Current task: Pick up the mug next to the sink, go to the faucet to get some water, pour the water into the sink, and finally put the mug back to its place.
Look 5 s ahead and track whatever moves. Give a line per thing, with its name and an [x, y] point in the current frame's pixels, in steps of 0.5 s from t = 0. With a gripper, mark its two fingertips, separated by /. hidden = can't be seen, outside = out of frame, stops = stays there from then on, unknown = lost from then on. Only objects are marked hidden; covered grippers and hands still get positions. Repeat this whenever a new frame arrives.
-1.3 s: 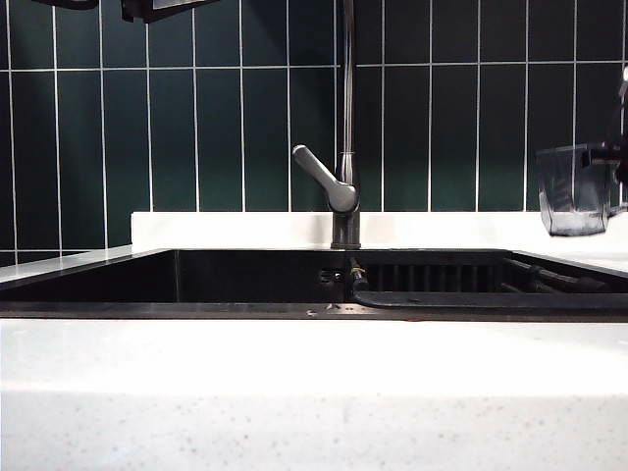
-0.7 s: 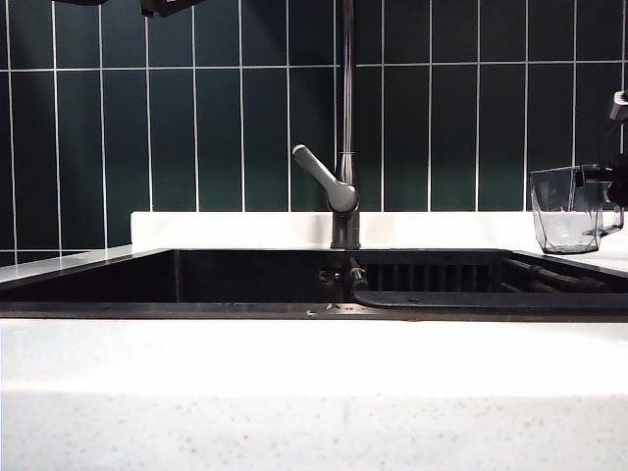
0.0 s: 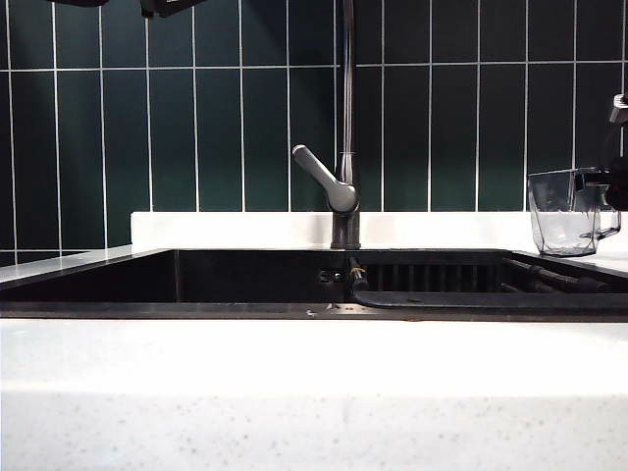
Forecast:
robot's right gripper: [588, 204]/[596, 204] [588, 208]/[597, 208] [595, 223]/[604, 224] [605, 198]/[614, 198] [620, 151]/outside [626, 106]/outside [625, 47]/outside outside outside stops

